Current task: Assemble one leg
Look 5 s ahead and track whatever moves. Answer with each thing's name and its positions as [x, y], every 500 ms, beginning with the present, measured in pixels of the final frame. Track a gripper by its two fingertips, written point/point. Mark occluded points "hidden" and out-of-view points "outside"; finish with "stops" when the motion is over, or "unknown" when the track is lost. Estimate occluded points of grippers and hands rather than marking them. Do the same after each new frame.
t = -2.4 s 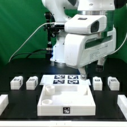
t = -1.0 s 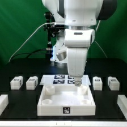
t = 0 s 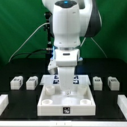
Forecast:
white square tabletop: [66, 100] [66, 100] [67, 101] [68, 102] [75, 104] [92, 108] [96, 109] [97, 110] stops
gripper: [68, 94]/[68, 86] [67, 93]/[68, 87] [67, 90]/[67, 89] [67, 90]/[67, 89] [77, 95]/[77, 94] [90, 99]/[90, 98] [94, 100]/[93, 99] [94, 101]/[93, 98] [94, 104]/[92, 96] [94, 104]/[92, 95] [94, 99]/[94, 90]

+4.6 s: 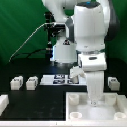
white table leg with tags: [114, 83] [114, 83] [114, 83] [114, 83] [114, 83] [114, 83] [114, 83] [114, 83] [115, 83] [115, 83] [116, 63]
gripper: [94, 104]/[92, 95] [95, 96]/[98, 88] [104, 89]/[117, 83] [106, 88]/[122, 83] [111, 84]/outside [110, 84]/[126, 81] [110, 84]/[126, 82] [113, 84]/[123, 83] [114, 84]/[121, 83] [113, 83]/[120, 81] [112, 63]/[121, 62]

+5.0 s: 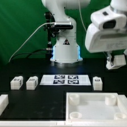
white table leg with tags: [116, 63] [114, 67] [111, 72] [111, 74] [113, 87] [118, 94] [123, 98] [123, 102] [122, 103] stops
gripper: [112, 63]/[121, 62] [115, 63]/[124, 62] [108, 64]/[118, 63] [104, 68]/[115, 67] [105, 82]/[116, 80] [117, 90]/[126, 88] [118, 92]/outside [116, 97]/[126, 95] [112, 99]/outside [110, 100]/outside [110, 100]/outside

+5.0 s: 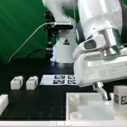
gripper: [110, 100]/outside [113, 99]/outside [114, 95]/outside [116, 95]/outside [117, 94]/outside [118, 94]/outside [123, 92]/outside [118, 91]/outside [116, 93]/outside [115, 97]/outside [107, 100]/outside

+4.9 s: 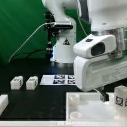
gripper: [107, 100]/outside [111, 99]/[126, 93] [113, 97]/[125, 95] [117, 96]/outside [121, 95]/outside [114, 94]/outside [108, 98]/outside [115, 99]/outside [115, 98]/[126, 100] [125, 97]/outside [114, 96]/outside

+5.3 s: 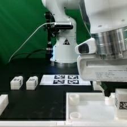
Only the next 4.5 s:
gripper: [110, 96]/outside [110, 99]/outside [116, 99]/outside [114, 99]/[126, 99] [112, 99]/outside [107, 99]/outside [107, 99]/outside [114, 99]/[126, 100] [117, 99]/[123, 102] [121, 98]/[124, 103]

